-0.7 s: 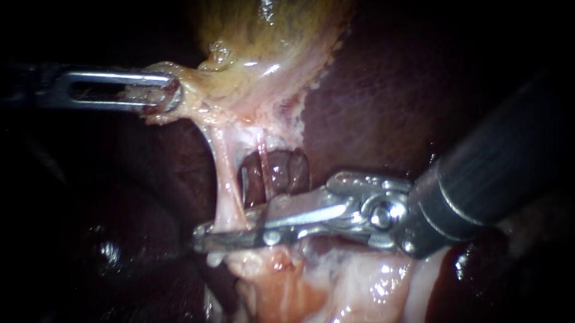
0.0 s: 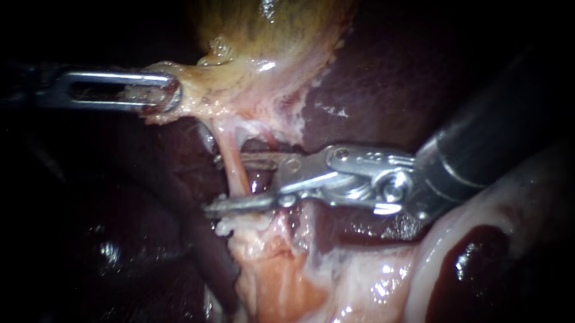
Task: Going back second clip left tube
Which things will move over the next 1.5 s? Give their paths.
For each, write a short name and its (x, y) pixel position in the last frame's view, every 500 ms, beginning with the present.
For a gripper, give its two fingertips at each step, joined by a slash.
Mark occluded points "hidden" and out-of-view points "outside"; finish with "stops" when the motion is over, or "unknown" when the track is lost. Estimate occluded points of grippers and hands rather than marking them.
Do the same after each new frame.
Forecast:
gallbladder with attached tubes: (256, 70) (256, 70) (261, 70) (270, 71)
white surgical clip: (234, 206) (234, 205) (239, 206) (246, 208)
left gripper: (181, 93)/(177, 89) (179, 92)/(174, 88) (195, 95)/(189, 90) (218, 100)/(212, 93)
right gripper: (216, 161)/(203, 212) (303, 156)/(302, 212) (364, 154)/(366, 213) (364, 154)/(366, 213)

